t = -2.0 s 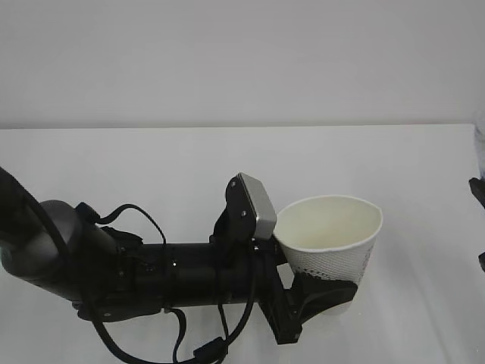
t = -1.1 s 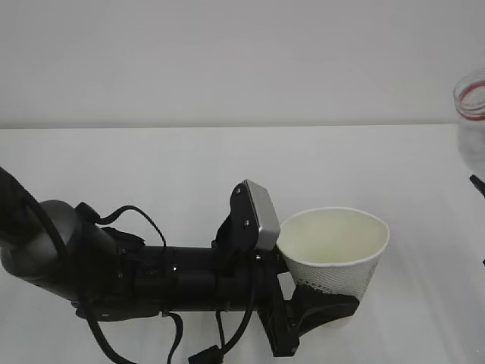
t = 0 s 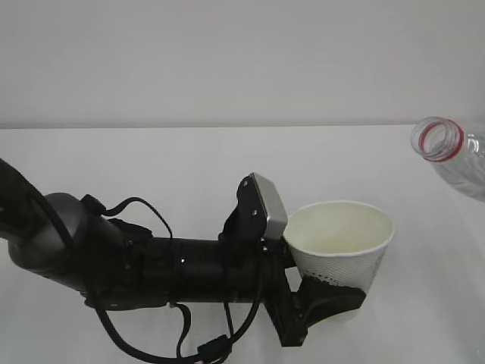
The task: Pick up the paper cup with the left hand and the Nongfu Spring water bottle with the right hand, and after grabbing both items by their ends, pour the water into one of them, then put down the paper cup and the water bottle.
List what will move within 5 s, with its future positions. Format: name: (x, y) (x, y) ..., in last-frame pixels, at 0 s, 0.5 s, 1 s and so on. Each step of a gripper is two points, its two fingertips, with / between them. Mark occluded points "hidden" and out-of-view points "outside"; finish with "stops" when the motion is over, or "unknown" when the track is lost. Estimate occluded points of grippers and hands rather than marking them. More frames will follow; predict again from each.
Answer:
white paper cup: (339, 254) (345, 258) (349, 257) (354, 256) (357, 254) stops
clear plastic water bottle: (457, 156) (455, 162) (453, 164) (451, 167) (449, 171) (447, 174) (445, 174) (444, 174) (443, 176) (442, 178) (440, 180)
robot's left gripper: (336, 259)/(356, 295) (336, 264)/(356, 300) (343, 263)/(363, 298) (343, 263)/(363, 299) (349, 261)/(368, 297) (353, 258)/(372, 295) (354, 264)/(372, 302) (353, 259)/(372, 295) stops
robot's right gripper: (483, 182)/outside outside outside outside outside outside outside outside (483, 174)/outside stops

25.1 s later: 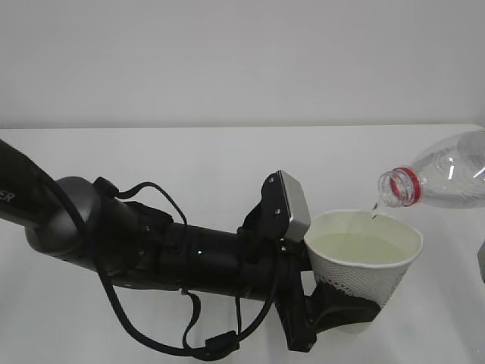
white paper cup: (362, 264) (362, 264) (362, 264) (362, 264) (362, 264) (362, 264) (362, 264) (361, 261) (359, 254) (357, 248) (356, 243)
clear plastic water bottle: (442, 174) (443, 169) (448, 158) (457, 152) (467, 164) (477, 175) (480, 184) (474, 191) (471, 191) (465, 181) (461, 173)
robot's left gripper: (355, 268)/(371, 306) (354, 268)/(371, 307) (354, 268)/(371, 307) (354, 268)/(370, 307) (354, 268)/(370, 307) (354, 268)/(370, 307) (354, 268)/(370, 307) (353, 267)/(370, 305) (352, 255)/(372, 290) (352, 251)/(372, 286) (350, 246)/(371, 280)
robot's right gripper: outside outside outside outside outside outside outside outside (481, 154)/outside (443, 189)/(475, 183) (422, 184)/(451, 179)

